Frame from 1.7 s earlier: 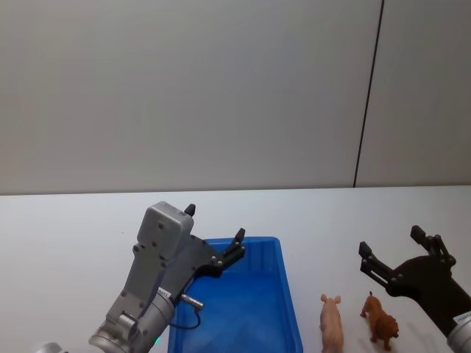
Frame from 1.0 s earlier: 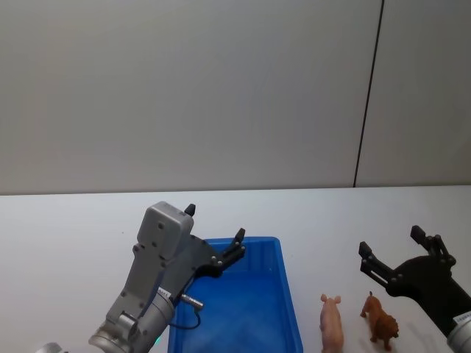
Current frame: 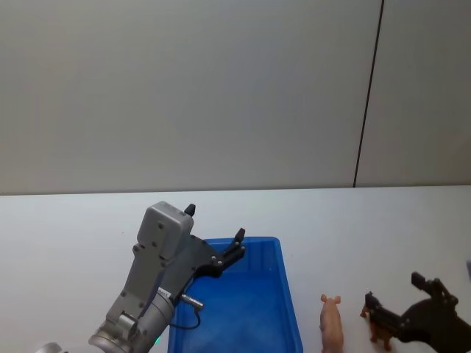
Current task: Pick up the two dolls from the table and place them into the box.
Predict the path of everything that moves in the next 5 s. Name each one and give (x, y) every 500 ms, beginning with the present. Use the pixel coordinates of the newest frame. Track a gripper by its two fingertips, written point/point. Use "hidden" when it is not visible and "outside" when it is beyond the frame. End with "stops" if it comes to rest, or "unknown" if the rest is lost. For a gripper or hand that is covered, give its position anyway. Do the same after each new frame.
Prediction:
brown toy lion: (380, 321) (380, 320) (380, 319) (365, 314) (329, 303) (292, 291) (247, 305) (211, 327) (212, 316) stops
robot's right gripper: (369, 300)/(412, 279) (368, 331)/(409, 309) (373, 335)/(402, 320) (376, 318)/(393, 309) (354, 274)/(372, 264) (304, 254)/(321, 242) (262, 275)/(290, 254) (281, 283)/(318, 255) (316, 301)/(354, 276) (322, 328)/(360, 305) (317, 333)/(346, 317)

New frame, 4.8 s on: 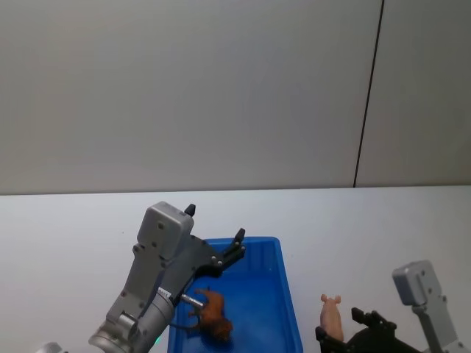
pink toy pig: (331, 326) (330, 307) (328, 288) (315, 264) (254, 274) (228, 288) (232, 288) stops
robot's left gripper: (191, 205)/(239, 228) (191, 205)/(239, 228) (191, 205)/(239, 228) (191, 205)/(239, 228) (191, 205)/(239, 228) (191, 205)/(239, 228) (191, 205)/(239, 228) (185, 209)/(233, 233) (151, 240)/(200, 262) (113, 285)/(162, 304) (92, 315)/(142, 334)
robot's right gripper: (318, 333)/(352, 314) (322, 330)/(339, 321) (328, 314)/(343, 306) (314, 275)/(330, 267) (273, 268)/(291, 257) (249, 280)/(284, 258) (280, 286)/(316, 260) (295, 291)/(331, 263) (300, 293)/(336, 264) stops

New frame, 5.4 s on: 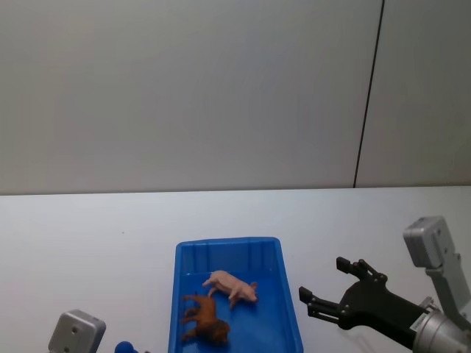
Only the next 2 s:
blue toy figure: (126, 352) (126, 352) (125, 341) (134, 311) (149, 276)
robot's left gripper: (95, 333)/(143, 352) (106, 350)/outside (115, 347)/outside (120, 301)/(141, 311) (165, 249)/(184, 261)

